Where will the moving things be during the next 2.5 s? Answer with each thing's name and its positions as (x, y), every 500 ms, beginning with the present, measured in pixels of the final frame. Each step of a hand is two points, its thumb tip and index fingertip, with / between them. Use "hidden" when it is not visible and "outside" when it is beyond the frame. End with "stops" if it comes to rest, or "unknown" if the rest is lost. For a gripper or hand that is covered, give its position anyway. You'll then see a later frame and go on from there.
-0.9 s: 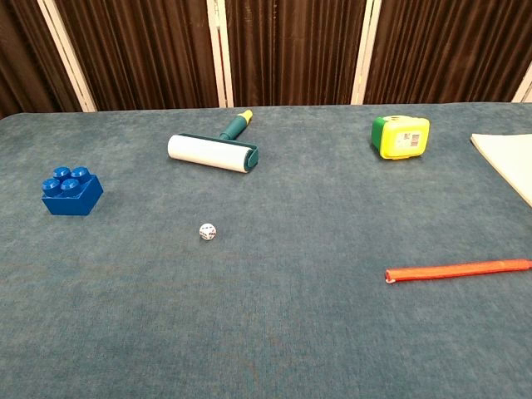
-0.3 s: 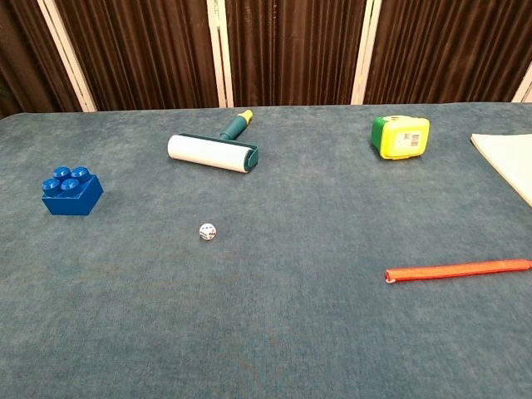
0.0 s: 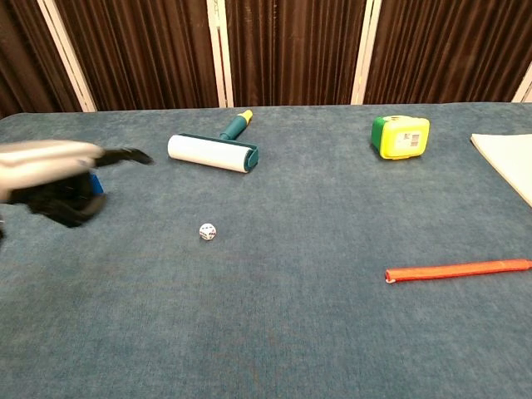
small white die: (208, 232) (208, 232) (208, 233) (206, 242) stops
robot hand: (102, 198)/(151, 161) (158, 241)/(198, 211) (166, 251)/(204, 228) (147, 260)/(186, 242) (140, 236)/(181, 197) outside

